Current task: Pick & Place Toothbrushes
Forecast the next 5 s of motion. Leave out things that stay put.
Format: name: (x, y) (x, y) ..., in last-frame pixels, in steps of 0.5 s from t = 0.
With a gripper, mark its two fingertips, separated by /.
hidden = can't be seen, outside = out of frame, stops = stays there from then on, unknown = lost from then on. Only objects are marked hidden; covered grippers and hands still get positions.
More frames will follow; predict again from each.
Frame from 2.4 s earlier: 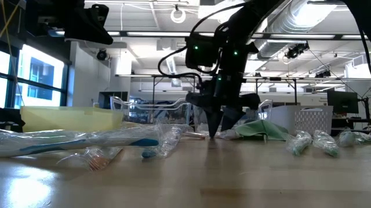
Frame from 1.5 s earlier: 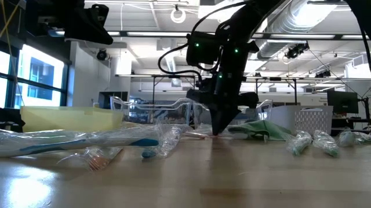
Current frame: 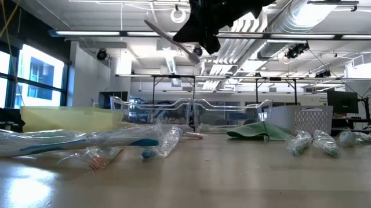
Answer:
pink wrapped toothbrush: (172, 42) (169, 33) (166, 24) (163, 17) (164, 15) (164, 15) (163, 16) (164, 17) (164, 19) (164, 27) (157, 44)
robot's left gripper: outside (126, 24)/(126, 24) (133, 39)/(133, 39) (135, 27)/(135, 27) (137, 13)/(134, 7) (147, 0)/outside outside outside outside outside (159, 35)/(159, 35)
robot's right gripper: (176, 38)/(176, 38) (174, 35)/(174, 35) (169, 20)/(169, 20) (168, 13)/(168, 14) (168, 13)/(168, 13) (167, 9)/(167, 10) (167, 10)/(167, 10) (167, 10)/(167, 10) (168, 12)/(168, 12) (175, 8)/(177, 15) (223, 13)/(224, 21)

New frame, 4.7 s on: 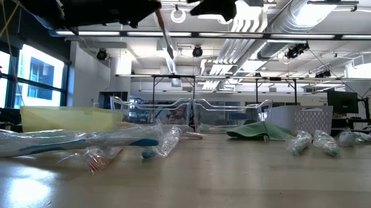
pink wrapped toothbrush: (164, 31) (152, 53) (147, 73) (144, 87) (142, 100) (139, 113) (141, 118) (143, 122) (145, 127) stops
robot's left gripper: (161, 6)/(161, 6) (157, 43)/(157, 43) (154, 65)/(154, 65) (150, 95)/(150, 95) (151, 100)/(151, 101) (151, 99)/(150, 101) (150, 100)/(149, 102) (165, 85)/(163, 84) (163, 50)/(160, 51) (142, 31)/(138, 32) (129, 21)/(125, 21)
robot's right gripper: (190, 1)/(193, 12) (232, 18)/(232, 21) (232, 56)/(232, 56) (231, 47)/(231, 47) (231, 45)/(231, 45) (231, 45)/(231, 45) (228, 45)/(228, 45) (227, 46)/(227, 46) (225, 43)/(225, 43) (220, 38)/(220, 38) (227, 17)/(227, 17)

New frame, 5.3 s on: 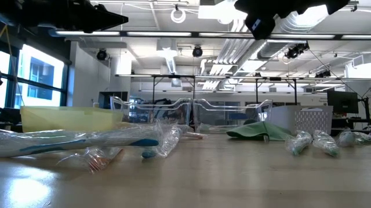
robot's left gripper: (128, 20)/(123, 20) (127, 26)/(122, 25) (121, 29)/(113, 27) (104, 23)/(89, 19) (101, 20)/(84, 14) (95, 20)/(75, 6) (102, 16)/(83, 1) (86, 58)/(66, 45) (55, 103)/(38, 97) (47, 126)/(30, 124) (53, 138)/(37, 138)
robot's right gripper: (237, 7)/(237, 7) outside outside (238, 14)/(238, 14) (237, 14)/(237, 14) (237, 13)/(237, 14) (237, 14)/(237, 14) (238, 16)/(238, 16) stops

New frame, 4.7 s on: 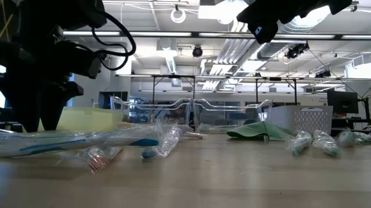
grey wrapped toothbrush: (49, 140) (49, 140) (49, 140) (49, 140) (50, 140) (52, 139) (55, 135) (85, 113) (153, 52) (182, 11) hidden
orange wrapped toothbrush: (103, 156) (103, 156) (103, 156) (94, 158) (83, 161) stops
robot's left gripper: (50, 132)/(34, 131) (50, 142)/(34, 142) (44, 143)/(27, 144) (46, 142)/(40, 143) (50, 142)/(47, 142) (55, 138)/(53, 138) (52, 137)/(50, 138) (78, 118)/(76, 118) (153, 57)/(152, 57) (185, 9)/(185, 8) outside
robot's right gripper: (239, 18)/(239, 18) (239, 19)/(239, 19) (239, 19)/(239, 19) (239, 19)/(239, 19) (239, 19)/(239, 19) (239, 19)/(239, 19) (241, 22)/(241, 22) (241, 23)/(241, 23) (243, 17)/(243, 17) outside outside

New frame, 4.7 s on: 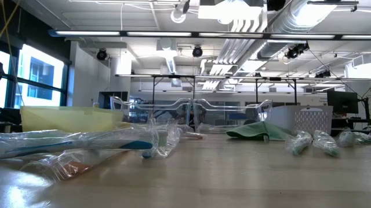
grey wrapped toothbrush: (185, 1) hidden (203, 0) (209, 1) (209, 1) (221, 7) (239, 19) (263, 51) (282, 74) (284, 91) hidden
robot's left gripper: outside outside outside outside outside outside outside (173, 17)/(171, 16) (167, 7)/(166, 7) stops
robot's right gripper: outside outside outside outside outside outside (240, 11)/(241, 11) (258, 49)/(259, 49) (278, 71)/(278, 71) (280, 89)/(281, 89) (278, 96)/(286, 95)

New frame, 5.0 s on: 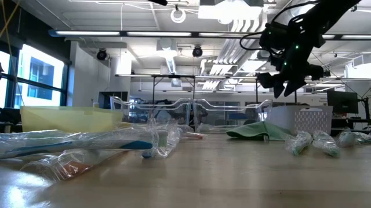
green wrapped toothbrush: (300, 143) (300, 143) (300, 143) (300, 143) (300, 143) (300, 143) (300, 143) (300, 143) (300, 143) (300, 143) (290, 144)
green wrapped toothbrush: (326, 143) (326, 143) (326, 143) (326, 143) (326, 143) (326, 143) (326, 143) (326, 143) (326, 143) (322, 144) (313, 145)
pale wrapped toothbrush: (351, 138) (351, 138) (351, 138) (351, 138) (351, 138) (351, 138) (351, 138) (351, 138) (351, 138) (339, 138) (324, 138)
robot's left gripper: (165, 5)/(165, 5) (163, 12)/(163, 12) (154, 27)/(153, 27) (131, 27)/(131, 27) (121, 29)/(120, 29) (112, 22)/(111, 22) (112, 22)/(111, 22) (112, 22)/(111, 22) (112, 22)/(111, 22) (112, 23)/(111, 23) (111, 26)/(110, 26)
robot's right gripper: (278, 96)/(286, 95) (260, 72)/(265, 73) (250, 55)/(250, 55) (234, 27)/(234, 27) (228, 22)/(228, 22) (240, 45)/(240, 45) (301, 88)/(301, 88) (349, 116)/(349, 116) (369, 135)/(369, 135) (340, 135)/(340, 135) (296, 126)/(296, 126)

